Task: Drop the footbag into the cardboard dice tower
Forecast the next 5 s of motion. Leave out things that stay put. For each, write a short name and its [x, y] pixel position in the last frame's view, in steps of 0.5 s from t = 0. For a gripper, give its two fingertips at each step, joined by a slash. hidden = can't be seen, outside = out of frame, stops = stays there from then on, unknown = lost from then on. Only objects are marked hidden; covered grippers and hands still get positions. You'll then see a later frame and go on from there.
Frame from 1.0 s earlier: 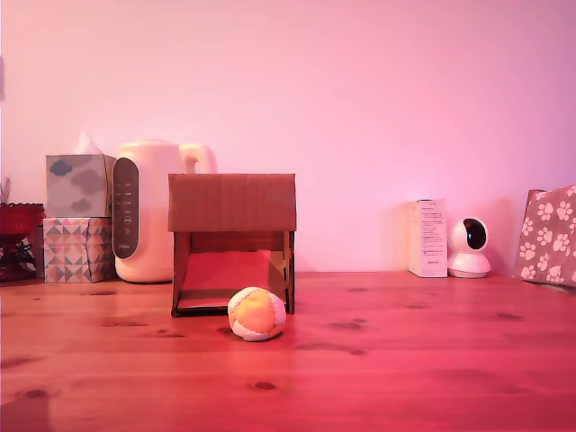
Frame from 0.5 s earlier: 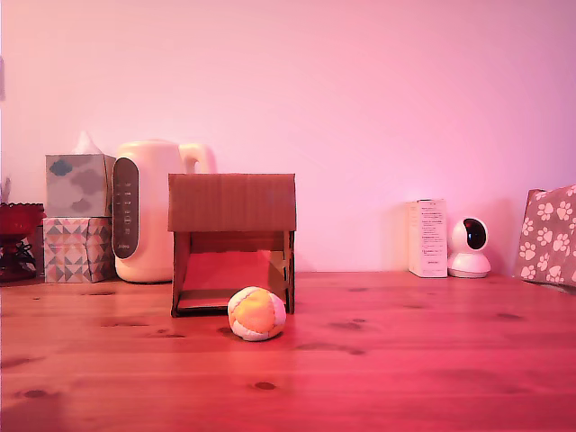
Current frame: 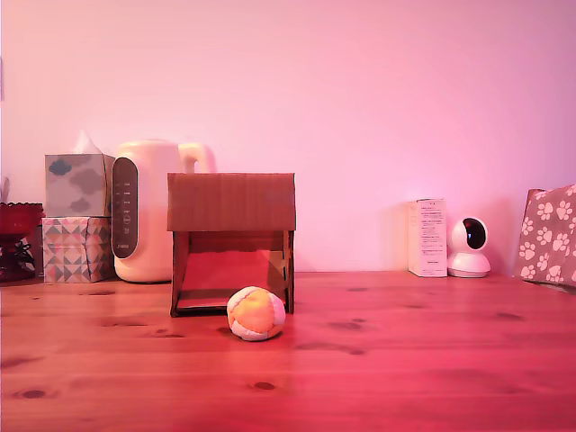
yellow and white footbag: [256, 314] [256, 314] [256, 314] [256, 314] [256, 314] [256, 314] [259, 312] [254, 240] [243, 121] [231, 71] [248, 121]
black robot gripper: outside [8, 26]/[4, 24] [136, 128]/[132, 127] [213, 223]/[201, 225] [258, 245]/[203, 255] [285, 285]/[230, 284] [283, 312]/[248, 304] [267, 246]/[246, 238] [256, 122]/[234, 120] [242, 77]/[223, 74] [258, 121]/[239, 120]

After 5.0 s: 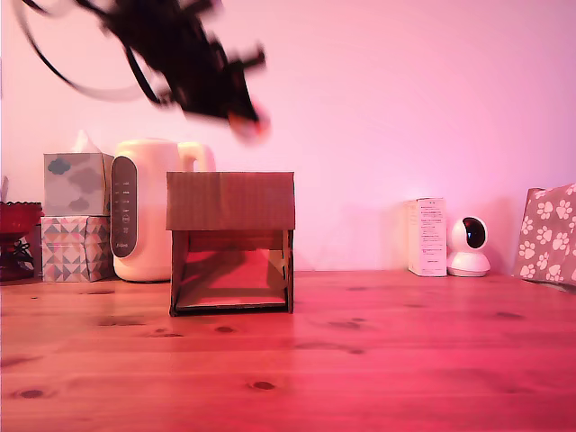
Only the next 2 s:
yellow and white footbag: [248, 121] [247, 145] [249, 270] [252, 301] [254, 302]
black robot gripper: [258, 121]/[239, 120] [256, 149]/[238, 146] [253, 157]/[226, 159] [233, 110]/[221, 111] [204, 112]/[200, 114]

